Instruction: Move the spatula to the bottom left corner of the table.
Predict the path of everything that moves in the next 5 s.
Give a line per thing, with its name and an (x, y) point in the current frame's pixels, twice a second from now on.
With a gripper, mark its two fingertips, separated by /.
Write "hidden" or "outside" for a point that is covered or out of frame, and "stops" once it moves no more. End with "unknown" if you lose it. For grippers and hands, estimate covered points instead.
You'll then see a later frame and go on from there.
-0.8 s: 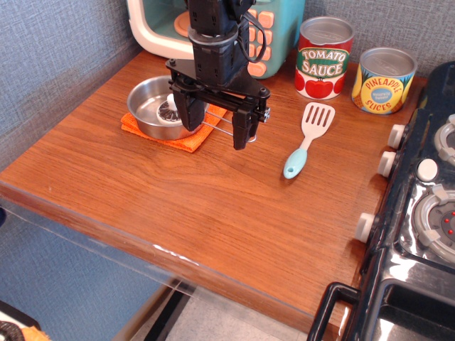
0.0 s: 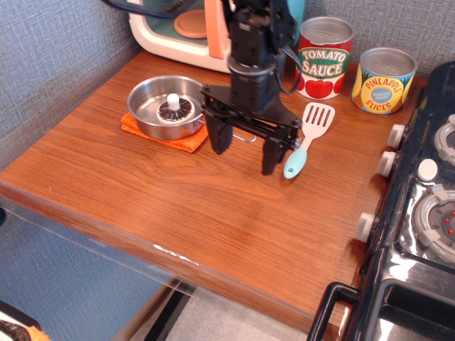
white spatula with light blue handle: (309, 139) (308, 138) (307, 138) (307, 138) (303, 143) (313, 117) (270, 86) (163, 86) (112, 93) (88, 115) (84, 123)
black robot gripper: (219, 153)/(267, 174) (234, 156)/(279, 173) (248, 159)/(290, 172) (263, 163)/(302, 171) (272, 170)/(300, 176) (282, 146)/(306, 153) (235, 117)/(259, 124) (129, 117)/(152, 123) (78, 123)/(99, 130) (55, 143)/(76, 150) (52, 149)/(73, 156)

